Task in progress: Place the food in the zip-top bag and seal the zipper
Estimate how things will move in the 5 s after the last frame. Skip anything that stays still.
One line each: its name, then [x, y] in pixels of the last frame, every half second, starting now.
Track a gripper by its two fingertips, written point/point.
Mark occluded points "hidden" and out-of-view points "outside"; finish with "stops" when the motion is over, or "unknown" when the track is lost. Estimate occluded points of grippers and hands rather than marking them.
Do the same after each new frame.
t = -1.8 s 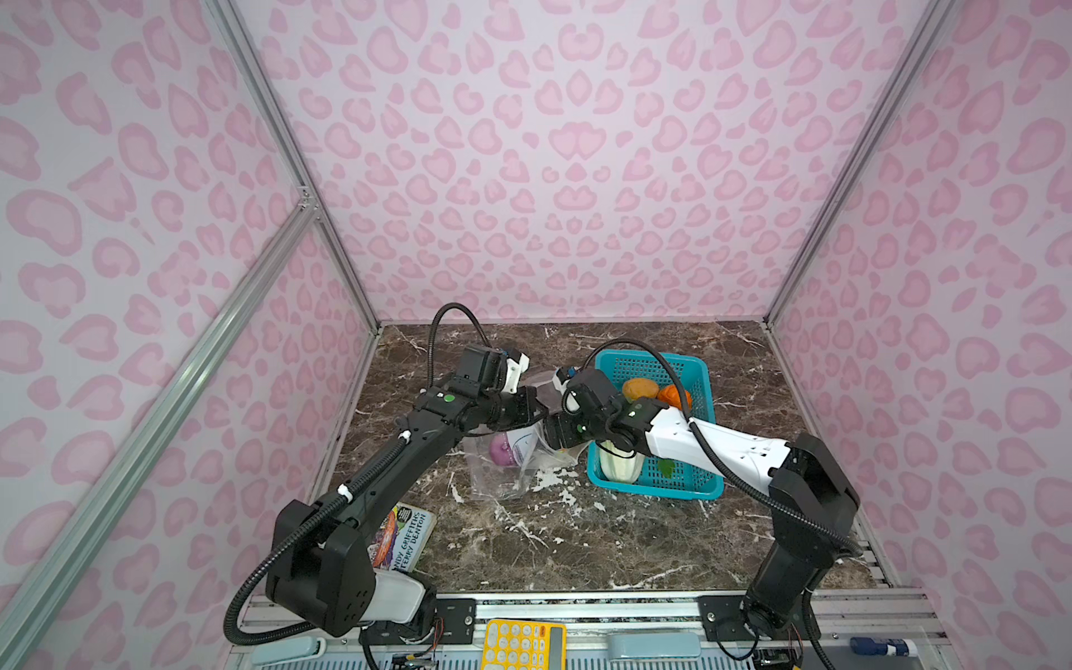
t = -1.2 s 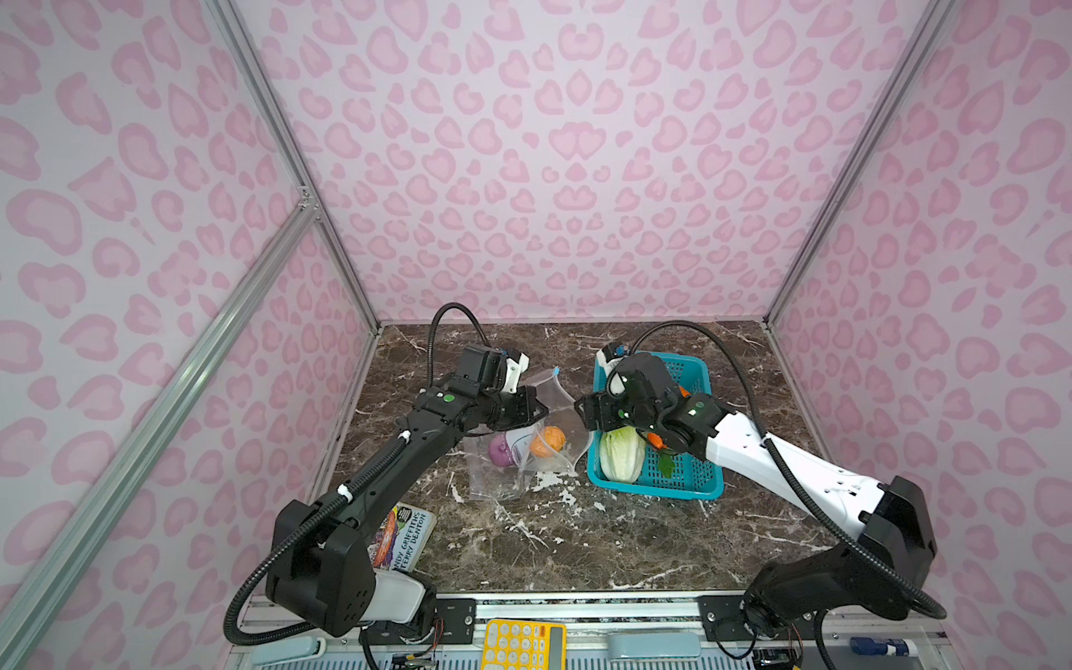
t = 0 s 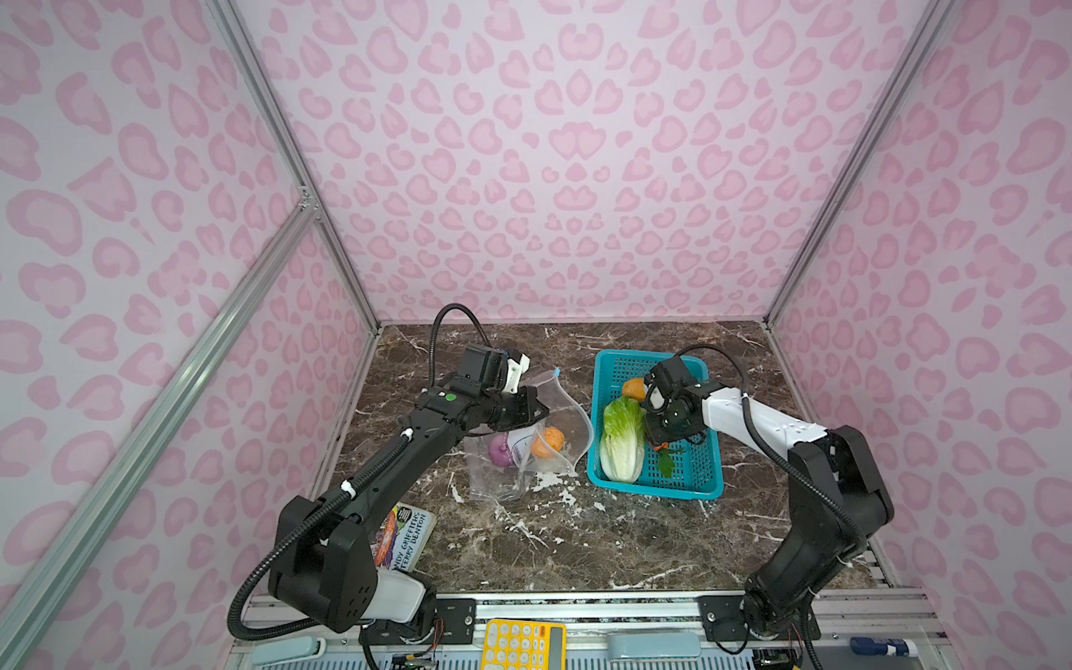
orange carrot with green leaves: [657, 441] [660, 439] [660, 439] [663, 422] [649, 404] [595, 391] [562, 393] [557, 406] [553, 418] [551, 431] [551, 432]
robot's right gripper: [648, 437]/[671, 431] [643, 439]/[662, 432] [647, 437]/[656, 434] [657, 429]/[667, 426] [652, 407]/[663, 406] [574, 403]/[583, 400] [553, 399]/[563, 395] [548, 422]/[558, 419] [546, 424]/[556, 422] [548, 408]/[570, 402] [570, 417]/[588, 413]

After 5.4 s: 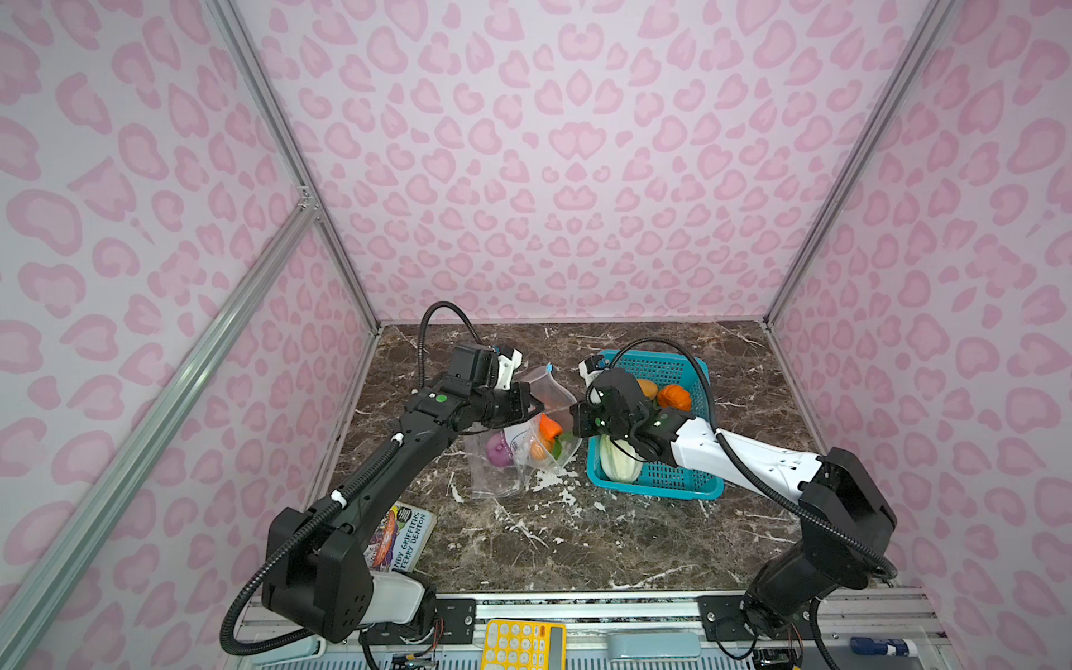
clear zip-top bag: [519, 434] [544, 400] [538, 404] [529, 414] stops
orange carrot with green leaves: [549, 432] [546, 412] [512, 405] [493, 426] stops
small bright orange pumpkin: [673, 400] hidden hidden hidden [673, 400] [673, 400] [676, 402] [672, 405] [668, 402] [662, 380] [571, 392]
purple onion: [501, 449] [539, 435] [520, 430] [507, 444] stops
round pale orange onion: [541, 447] [554, 425] [528, 448] [525, 459] stops
robot's left gripper: [543, 407]/[544, 407] [526, 379]/[526, 379] [507, 369]/[507, 369] [520, 386]/[521, 386] [532, 396]/[532, 395] stops
robot's right gripper: [570, 410]/[571, 410] [572, 368]/[573, 368] [577, 368]/[578, 368] [566, 391]/[567, 391] [598, 369]/[631, 366] [655, 387]/[688, 384] [662, 390]/[691, 382] [656, 411]/[683, 404] [661, 406]/[677, 403] [655, 390]/[673, 387] [567, 403]/[581, 394]

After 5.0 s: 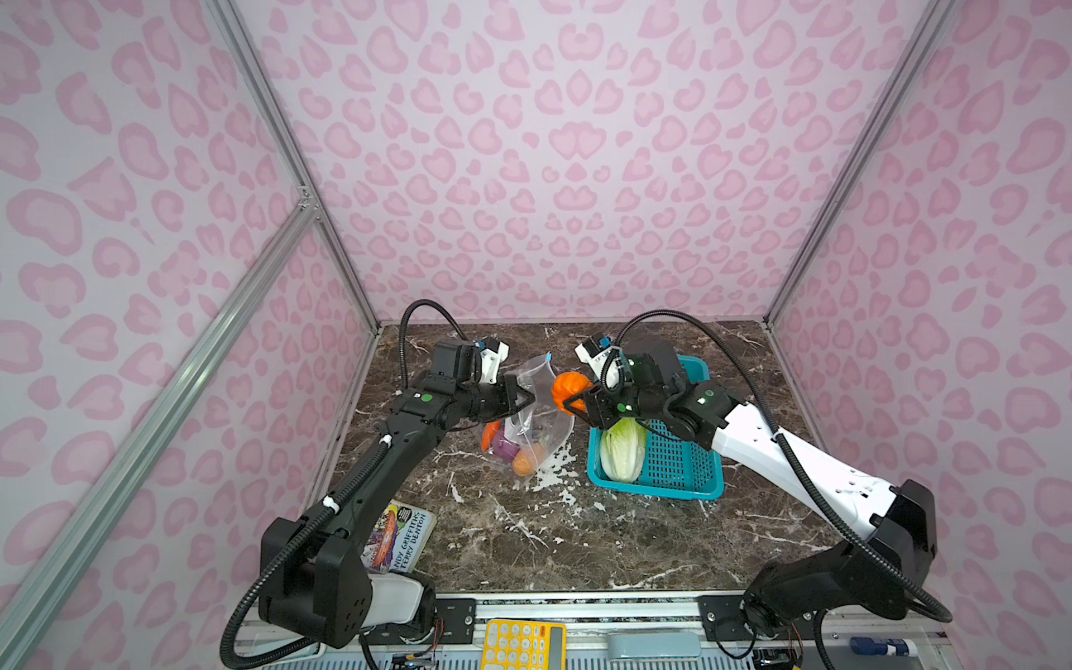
small bright orange pumpkin: [571, 392] [549, 398] [540, 395] [529, 415] stops
robot's right gripper: [567, 403]/[581, 394] [545, 410]/[560, 400] [541, 407]/[560, 397] [546, 398]/[575, 385] [634, 385]/[665, 389] [657, 372]/[684, 386] [632, 373]/[657, 389] [620, 379]/[646, 393] [624, 381]/[642, 390] [640, 379]/[651, 385] [651, 368]/[663, 373]

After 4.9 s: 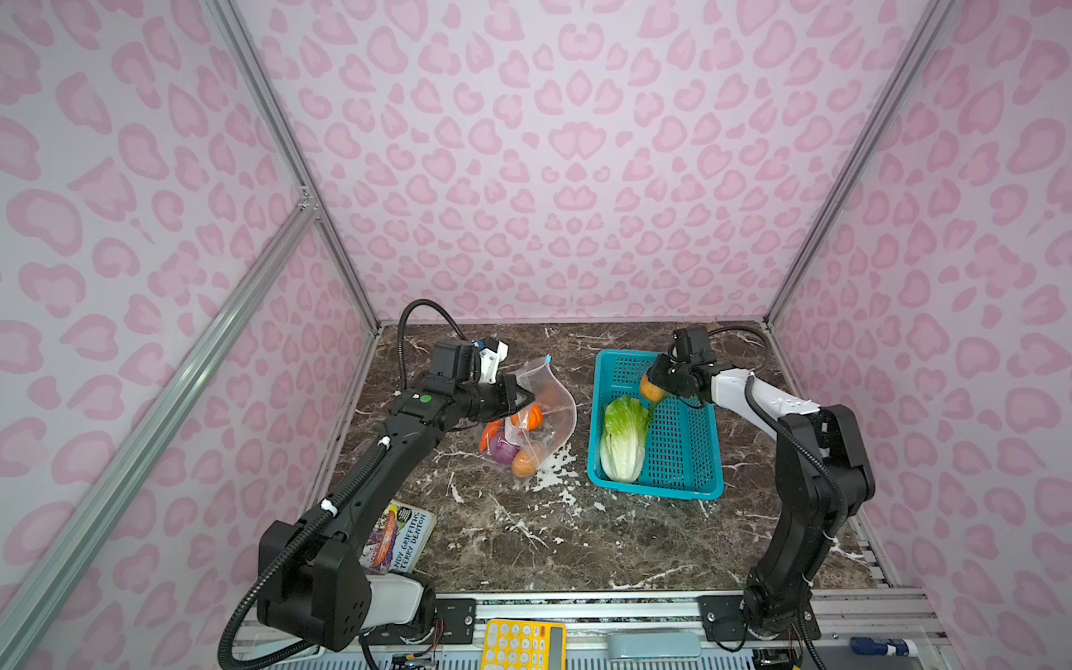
clear zip-top bag: [529, 417] [529, 417] [529, 417] [529, 418] [529, 420] [531, 420] [531, 420] [537, 395] [522, 402] [514, 421] [518, 425]
orange carrot with green leaves: [491, 432] [491, 432] [491, 432] [491, 432] [491, 432] [491, 432] [491, 432] [526, 390] [502, 401] [476, 427] [479, 429]
small bright orange pumpkin: [529, 415] [529, 415] [529, 415] [527, 416] [526, 417] [526, 417] [526, 417] [541, 397] [516, 417] [496, 438] [499, 437]
yellow-brown potato: [653, 385] [621, 379] [576, 394] [547, 412] [544, 427] [548, 427] [546, 427] [555, 412] [536, 420] [527, 437] [534, 443]
purple onion: [504, 447] [504, 447] [504, 447] [504, 447] [504, 447] [504, 447] [504, 447] [529, 423] [504, 437] [479, 458] [482, 461]
round pale orange onion: [524, 464] [524, 464] [524, 464] [525, 463] [526, 462] [524, 462] [524, 462] [543, 438] [518, 452] [500, 474] [506, 476]
robot's left gripper: [534, 398]/[535, 398] [534, 398]/[535, 398] [535, 398]/[535, 398] [535, 398]/[535, 398] [534, 397]/[535, 397] [535, 397]/[535, 397] [534, 397]/[535, 397] [510, 366]/[510, 366] [493, 359]/[494, 359] [510, 383]/[511, 383] [515, 386]/[515, 385]
robot's right gripper: [649, 372]/[660, 378] [628, 358]/[640, 361] [556, 394]/[568, 389] [533, 404]/[546, 400] [531, 406]/[560, 395] [562, 399]/[590, 394] [560, 400]/[561, 400] [552, 355]/[553, 355] [561, 360]/[562, 360] [558, 379]/[564, 381] [626, 354]/[648, 360]

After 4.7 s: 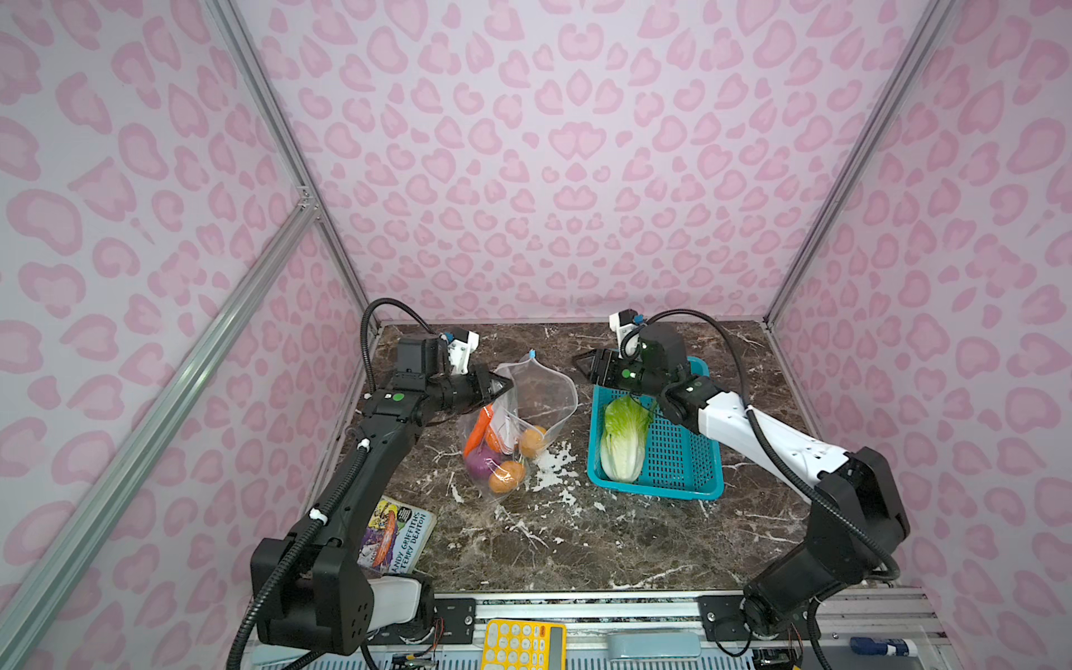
slim green pepper: [655, 402] [655, 402] [655, 402] hidden hidden [638, 366] [553, 378] [536, 401] [536, 403] [534, 420] [534, 420]
robot's right gripper: [572, 360]/[588, 364] [655, 375]/[678, 383] [648, 400]/[668, 405] [651, 404]/[658, 406] [662, 395]/[664, 395] [634, 373]/[636, 373] [548, 388]/[550, 387] [542, 415]/[543, 414] [530, 407]/[535, 406] [548, 384]/[580, 376] [618, 409]/[659, 405]

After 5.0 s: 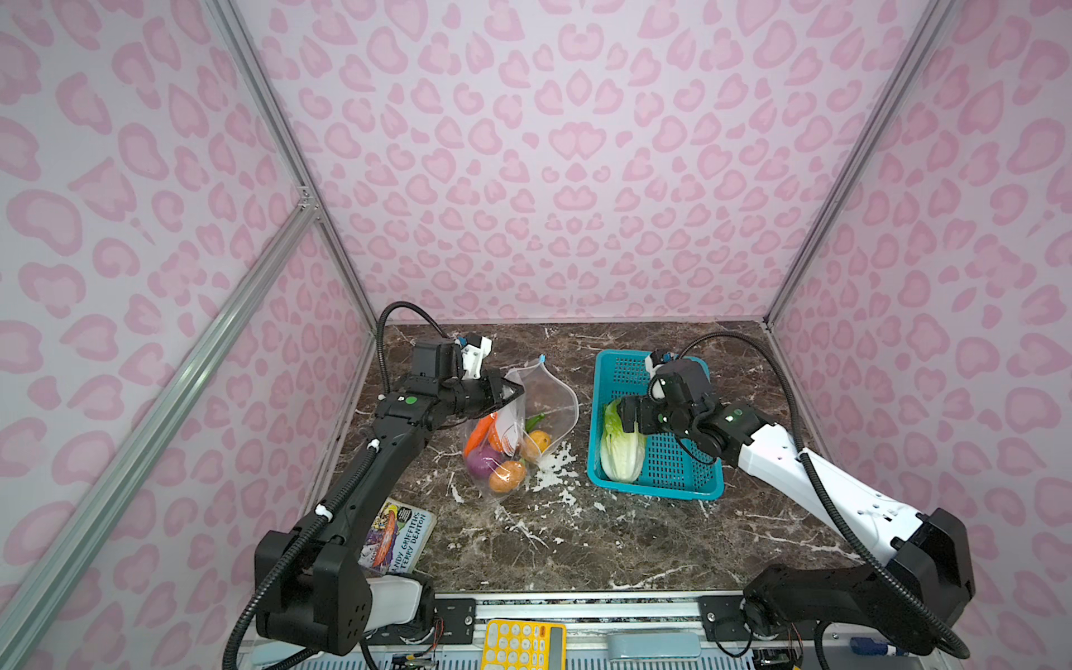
green and white napa cabbage: [623, 439] [623, 439] [624, 438] [626, 437] [629, 435] [634, 432] [646, 422] [640, 390] [590, 379] [552, 376] [543, 386]
robot's right gripper: [618, 409]/[659, 405] [598, 434]/[638, 427] [600, 438]/[641, 431] [611, 432]/[652, 429] [614, 433]/[654, 434] [618, 432]/[649, 433] [634, 418]/[656, 423] [647, 370]/[666, 374] [570, 375]/[588, 371] [536, 363]/[555, 357] [534, 384]/[554, 377]

